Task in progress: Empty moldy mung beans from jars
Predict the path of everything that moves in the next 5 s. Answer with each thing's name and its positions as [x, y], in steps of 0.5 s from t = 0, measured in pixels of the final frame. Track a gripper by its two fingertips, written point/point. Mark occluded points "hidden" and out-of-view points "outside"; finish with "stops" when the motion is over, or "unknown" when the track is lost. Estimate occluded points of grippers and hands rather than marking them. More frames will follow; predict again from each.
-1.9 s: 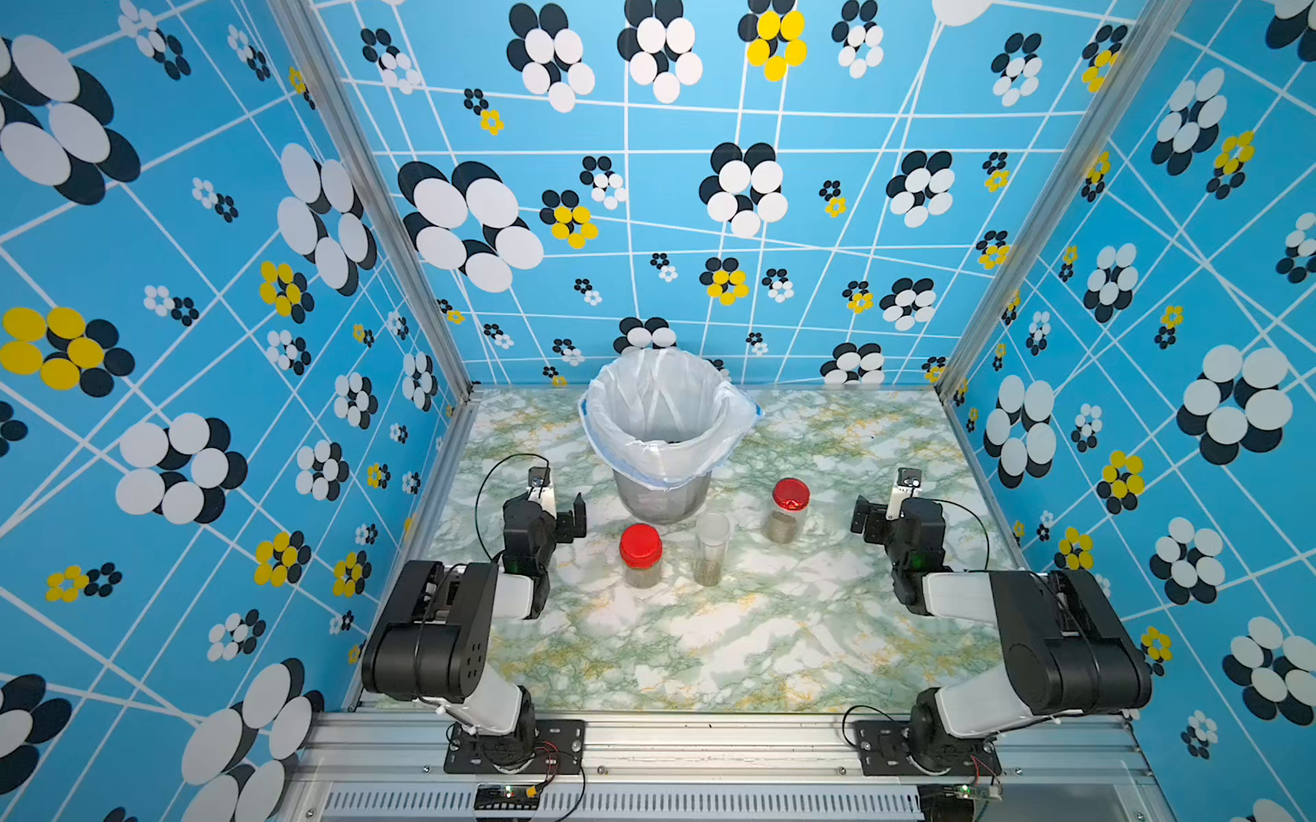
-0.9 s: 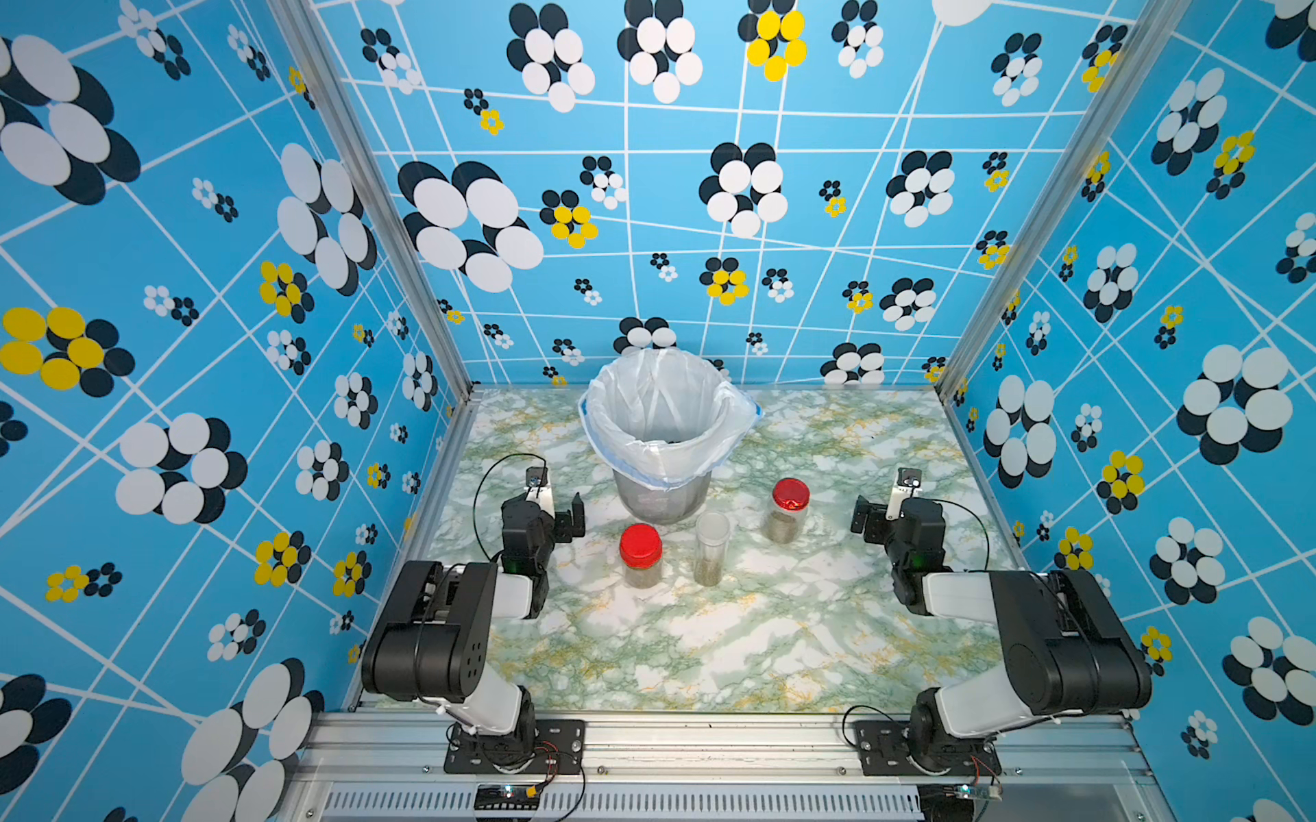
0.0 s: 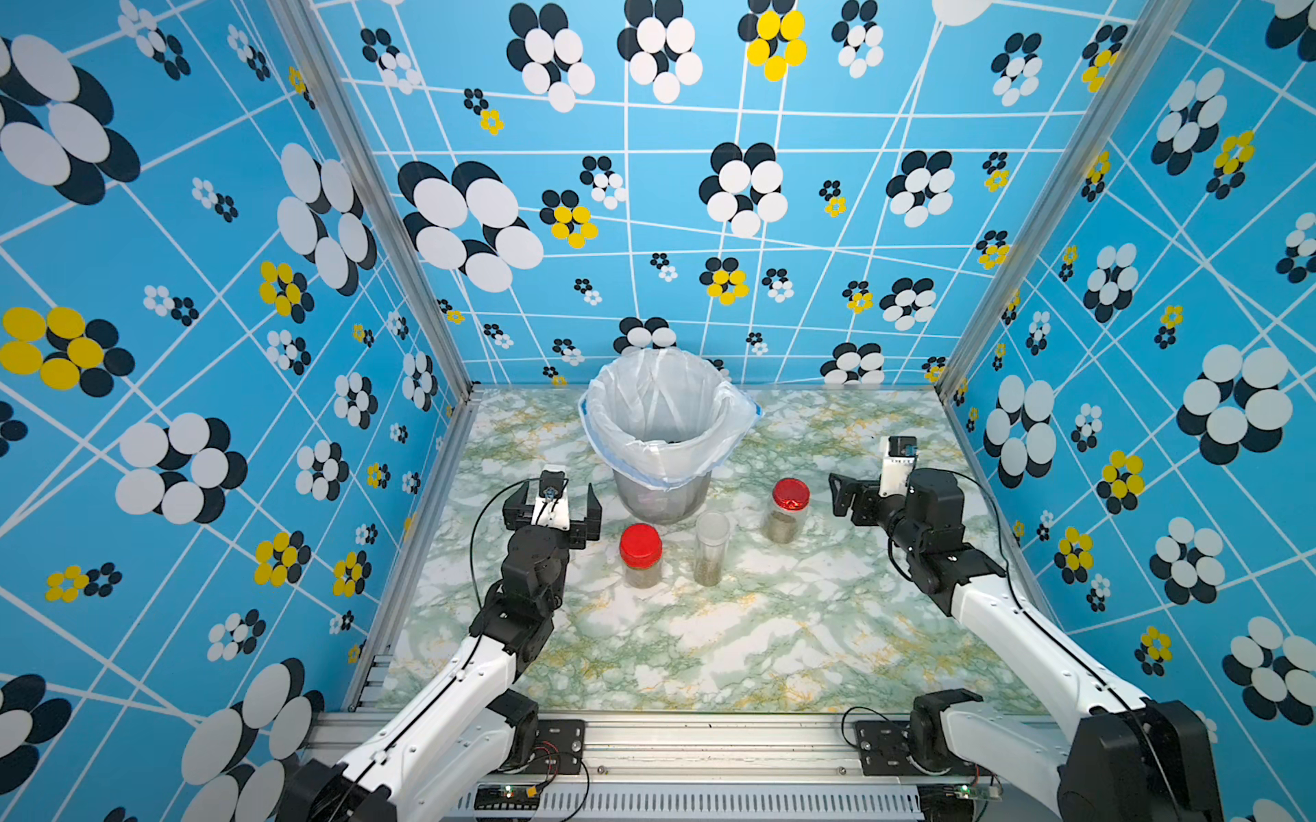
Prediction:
clear jar of mung beans: [786, 516] [786, 516] [786, 516] [786, 514] [783, 507] [781, 504] [782, 498] [794, 466] [799, 447] stops
red jar lid: [792, 493] [792, 493] [792, 493] [791, 491] [789, 486] [787, 482] [790, 474] [814, 439] [828, 417] stops
robot's left gripper: [531, 481]/[589, 486] [581, 463]/[642, 486] [669, 493]/[717, 536] [679, 494]/[727, 536] [681, 491]/[730, 533] [677, 496]/[726, 537] [673, 498]/[721, 537] [706, 488]/[749, 531] [756, 460]/[792, 501] [766, 446]/[802, 486] [776, 447]/[804, 480]
robot's right gripper: [831, 477]/[879, 478] [792, 499]/[835, 493] [782, 510]/[824, 505] [772, 509]/[813, 504] [764, 500]/[804, 494] [756, 497]/[791, 490] [763, 492]/[793, 485] [782, 445]/[815, 440] [785, 435]/[812, 431] stops

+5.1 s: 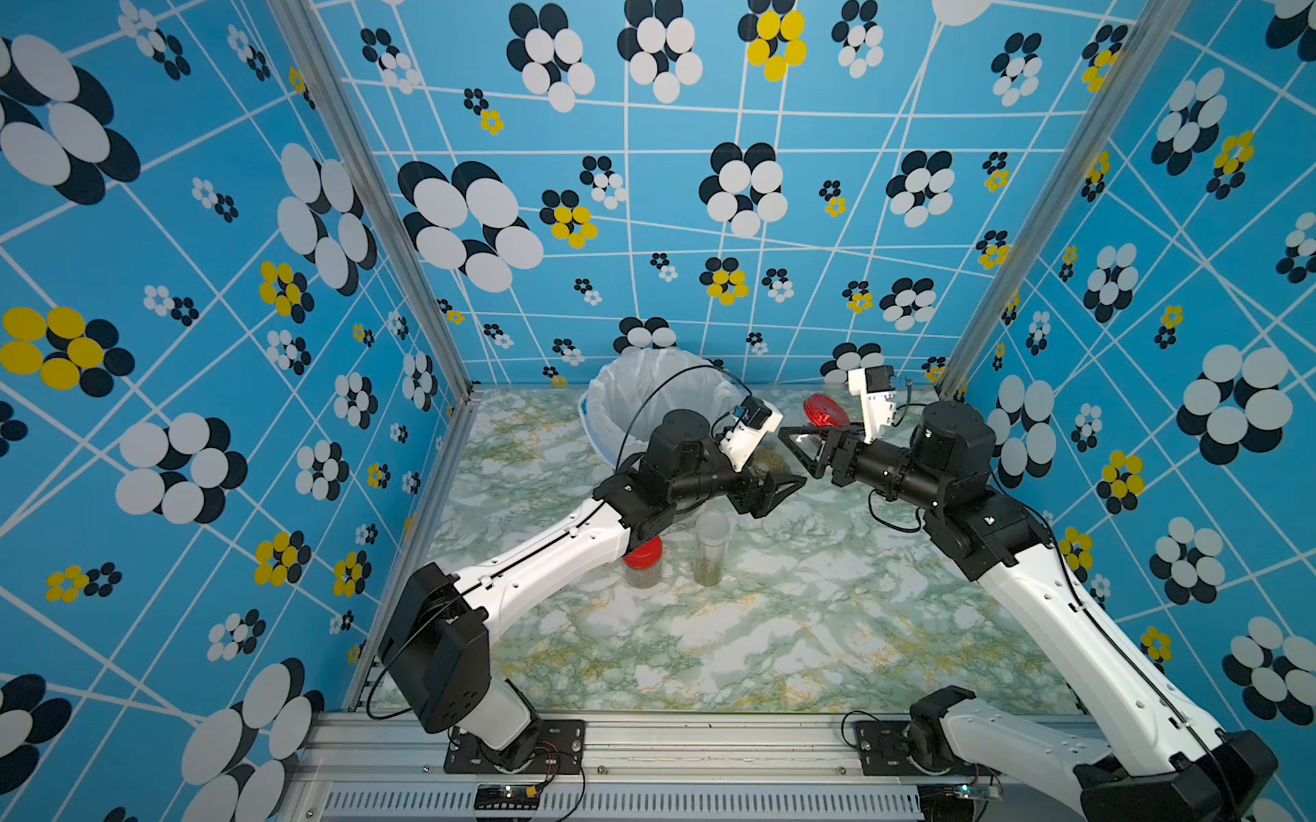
clear jar of mung beans: [792, 442] [787, 437] [785, 433] [784, 426] [777, 423] [773, 420] [769, 426] [771, 429] stops
red jar lid: [825, 411] [822, 404] [817, 399] [807, 389] [799, 386] [794, 383] [796, 391] [799, 394] stops
robot's left gripper: [776, 447]/[804, 480] [774, 442]/[801, 473] [772, 440]/[799, 469] [768, 436]/[795, 462] [762, 436]/[790, 461] [755, 434]/[784, 459] [755, 439]/[785, 465] [757, 441]/[786, 467] [761, 444]/[789, 471] stops
robot's right gripper: [780, 432]/[802, 429] [777, 425]/[798, 422] [775, 426]/[800, 423] [777, 430]/[804, 424] [785, 438]/[817, 432] [794, 431]/[827, 427] [794, 398]/[822, 399] [789, 398]/[817, 401] stops

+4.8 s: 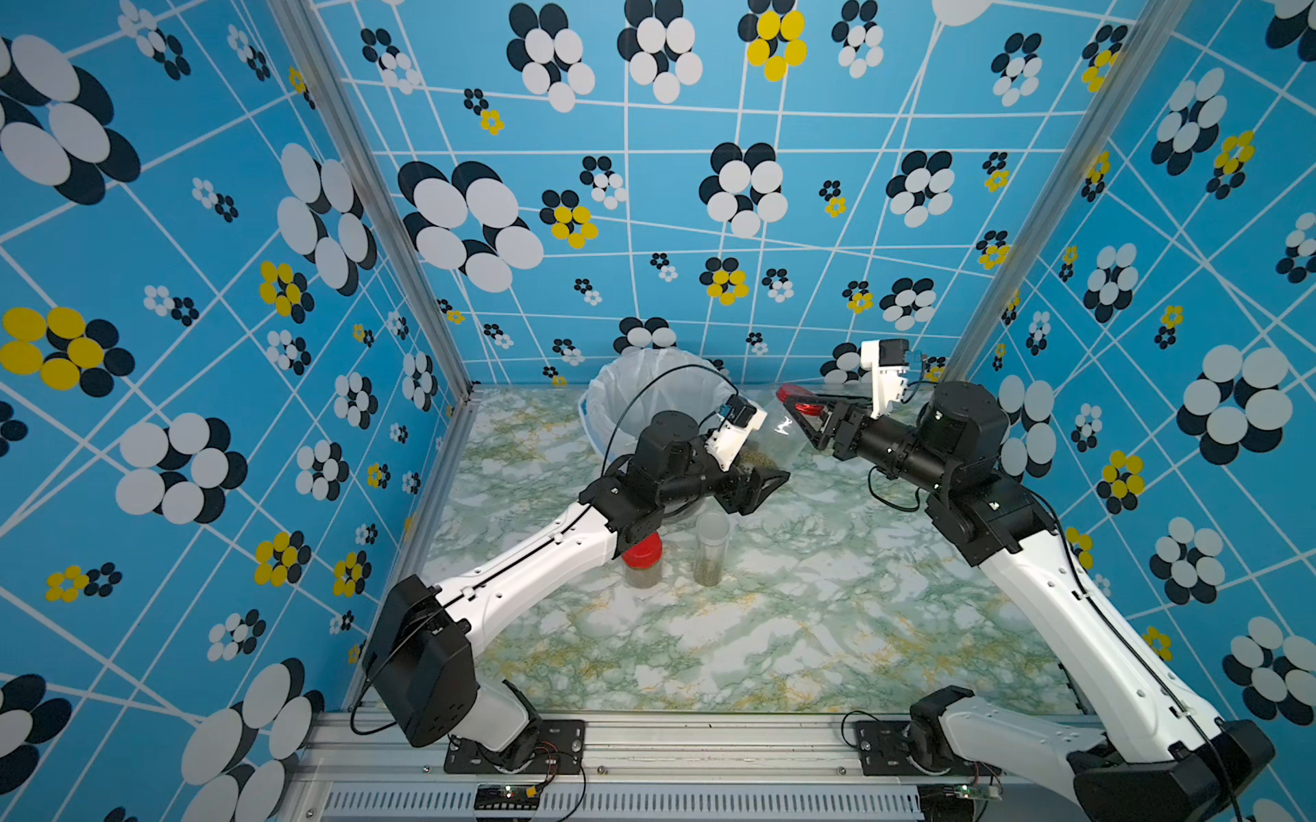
clear jar of mung beans: [771, 434] [763, 444] [756, 450] [749, 457] [744, 459] [743, 457] [741, 461] [739, 459] [736, 450] stops
red jar lid: [800, 401] [790, 409] [783, 418] [777, 426] [773, 430] [773, 426] [772, 431] [769, 429] [767, 419] stops
robot's left gripper: [760, 448]/[787, 476] [754, 454]/[778, 484] [751, 457]/[771, 489] [747, 469]/[761, 502] [744, 471]/[758, 504] [736, 461]/[754, 495] [741, 477]/[751, 511] [739, 469]/[752, 502] [733, 460]/[752, 492] stops
robot's right gripper: [786, 400]/[806, 399] [778, 414]/[795, 405] [771, 423]/[785, 407] [765, 442]/[775, 418] [764, 445]/[773, 420] [763, 437]/[775, 416] [761, 454]/[767, 425] [760, 462]/[768, 420] [756, 432]/[772, 405] [751, 420]/[768, 404] [749, 419]/[762, 406]

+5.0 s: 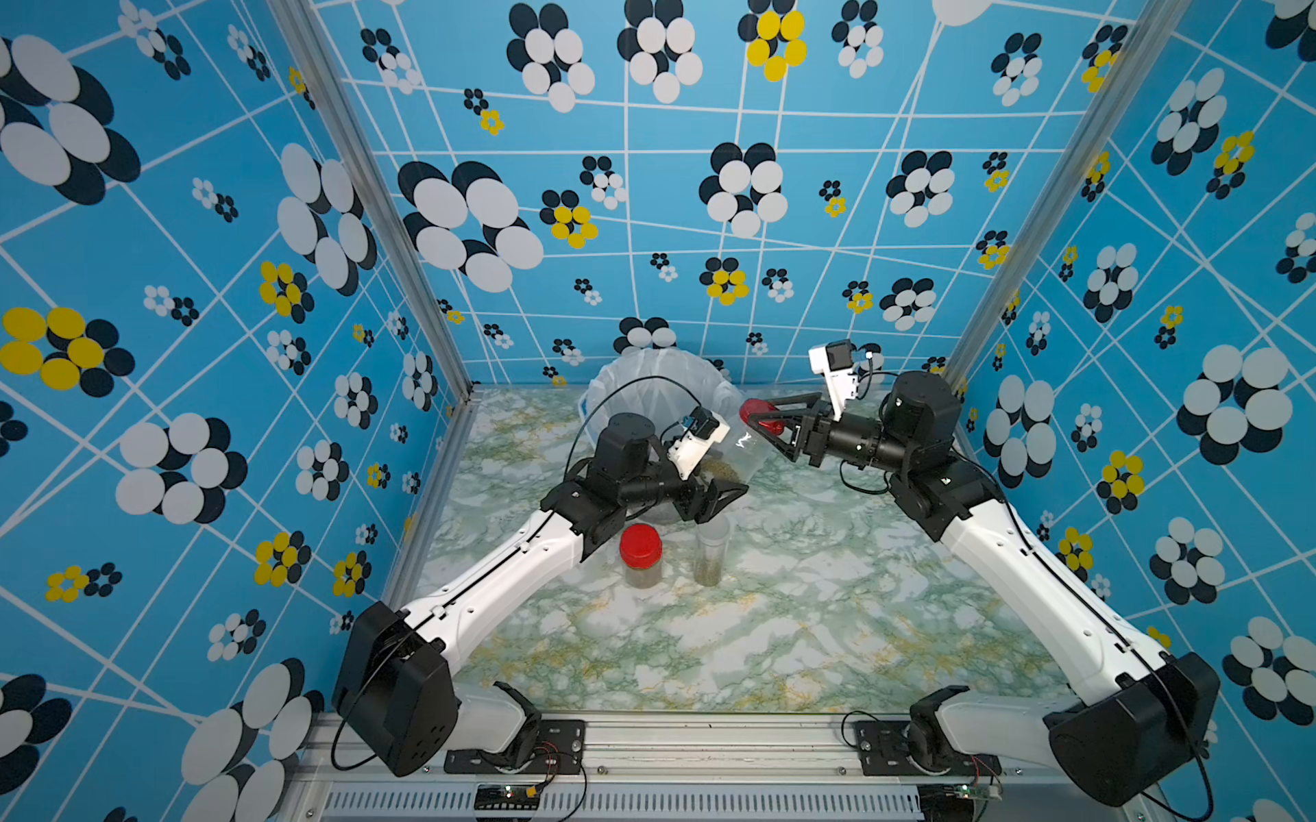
clear jar of mung beans: [732, 448] [730, 451] [729, 453] [729, 461] [730, 468] [731, 465] [730, 462] [726, 455] [721, 443] [706, 427] [697, 411]
red jar lid: [763, 417] [760, 420] [758, 422] [759, 434] [761, 443] [765, 442] [770, 437] [771, 426] [779, 397] [789, 433] [804, 484]
robot's left gripper: [723, 457]/[746, 488] [722, 456]/[743, 488] [720, 458]/[740, 489] [727, 472]/[742, 504] [730, 478]/[742, 511] [733, 477]/[743, 511] [733, 476]/[743, 509] [720, 470]/[733, 500] [712, 458]/[730, 487] [691, 437]/[717, 466] [678, 429]/[708, 454]
robot's right gripper: [749, 419]/[762, 406] [749, 421]/[762, 407] [745, 426]/[757, 410] [748, 446]/[756, 422] [753, 458]/[755, 428] [762, 459]/[761, 429] [765, 456]/[761, 427] [768, 447]/[760, 417] [762, 407]/[772, 386] [779, 416]/[802, 406] [790, 487]/[818, 484]

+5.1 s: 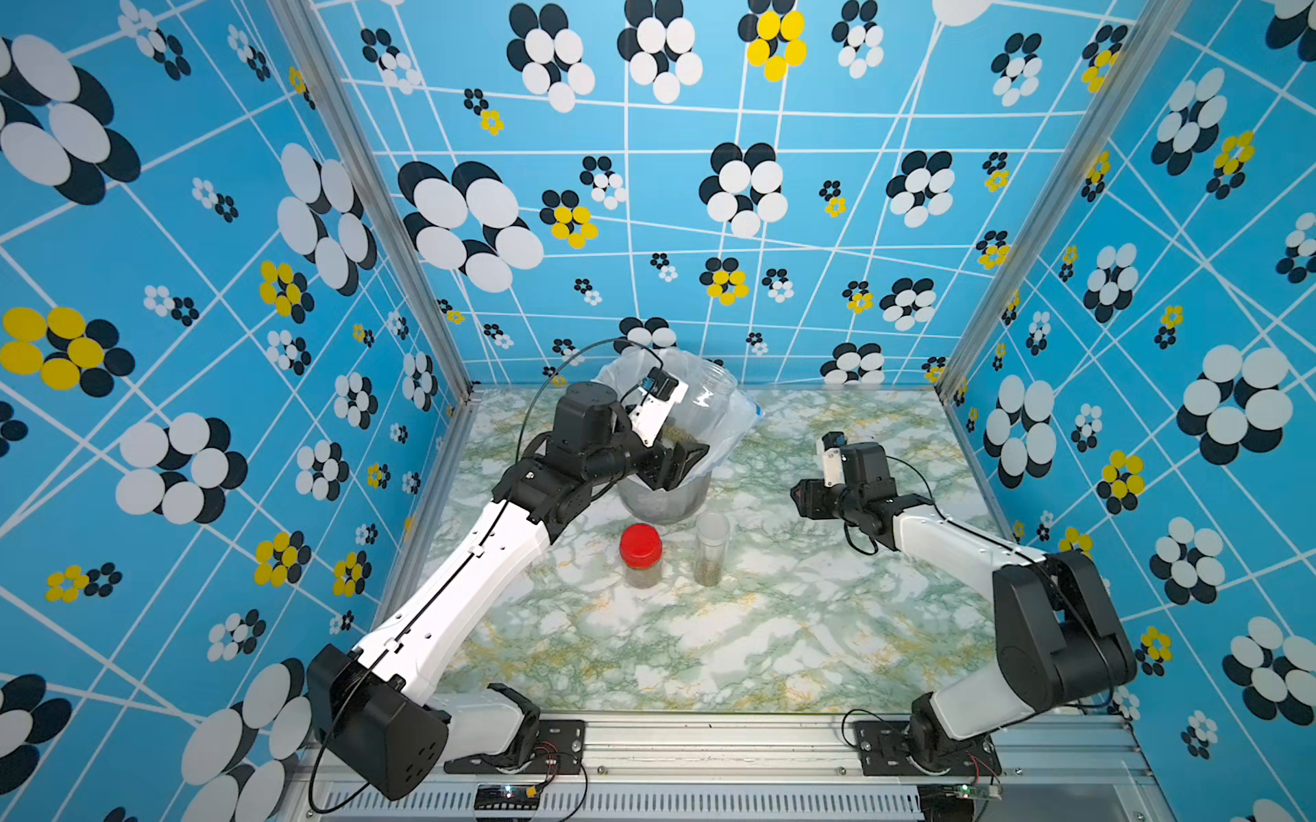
clear jar of mung beans: [695, 407] [683, 401] [659, 400] [641, 397] [638, 401] [646, 407] [647, 407] [657, 407] stops
robot's left gripper: [676, 423]/[706, 448] [654, 431]/[686, 451] [626, 415]/[664, 432] [607, 403]/[646, 417] [590, 423]/[628, 440] [591, 414]/[625, 441] [592, 412]/[624, 440] [601, 405]/[630, 437] [607, 408]/[638, 438] [617, 409]/[652, 433] [625, 411]/[661, 428]
robot's right gripper: [792, 492]/[820, 492] [792, 506]/[832, 509] [789, 496]/[829, 498] [788, 482]/[829, 484] [789, 477]/[830, 479] [789, 478]/[830, 480] [790, 479]/[831, 480] [788, 472]/[829, 473] [789, 474]/[829, 475] [776, 470]/[815, 470] [760, 408]/[789, 413]

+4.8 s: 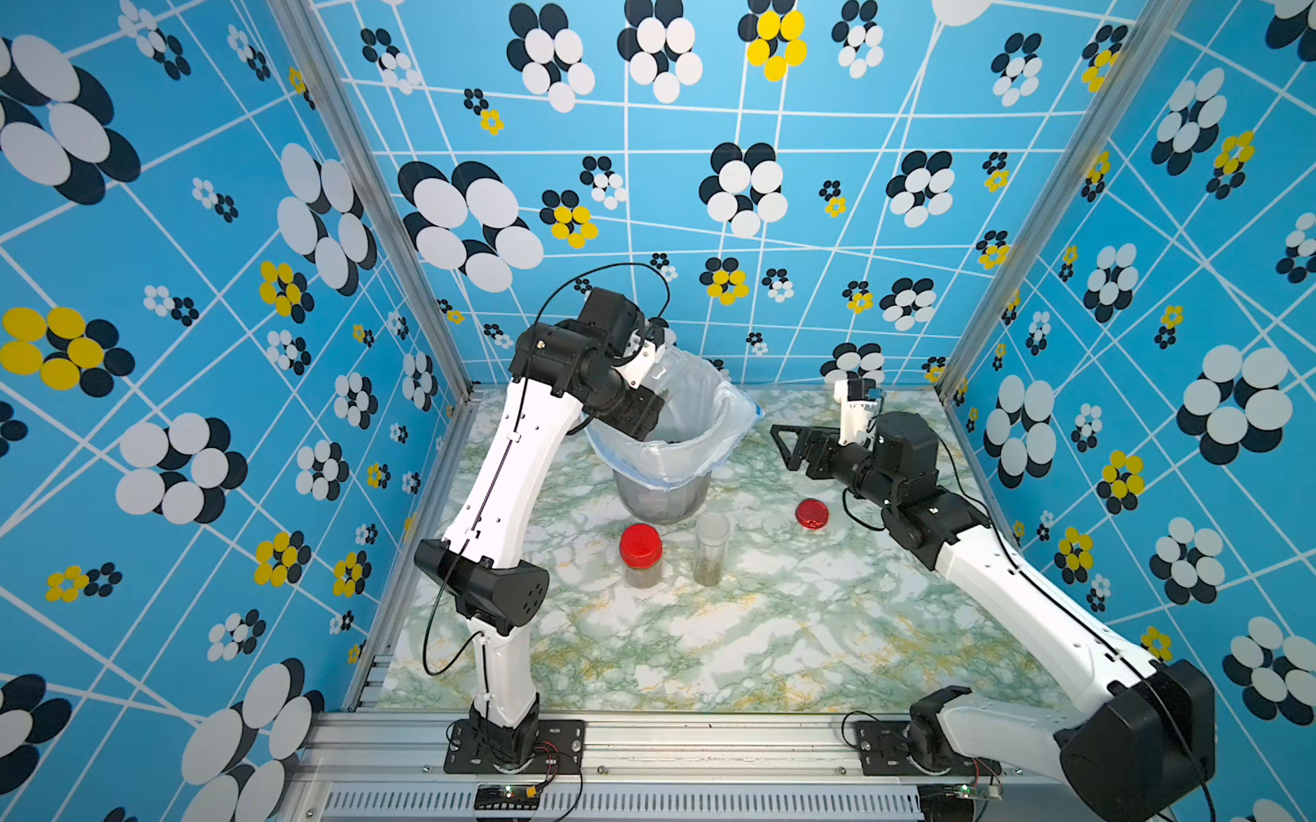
robot's left gripper: [618, 406]/[655, 425] [628, 415]/[664, 430] stops
robot's right gripper: [772, 429]/[809, 431] [751, 411]/[777, 419] [744, 415]/[772, 423] [750, 407]/[780, 414] [711, 377]/[734, 382] [687, 371]/[708, 371] [685, 372]/[698, 371] [689, 372]/[692, 371] [689, 362]/[692, 362] [681, 379]/[682, 378] [684, 392]/[686, 388]

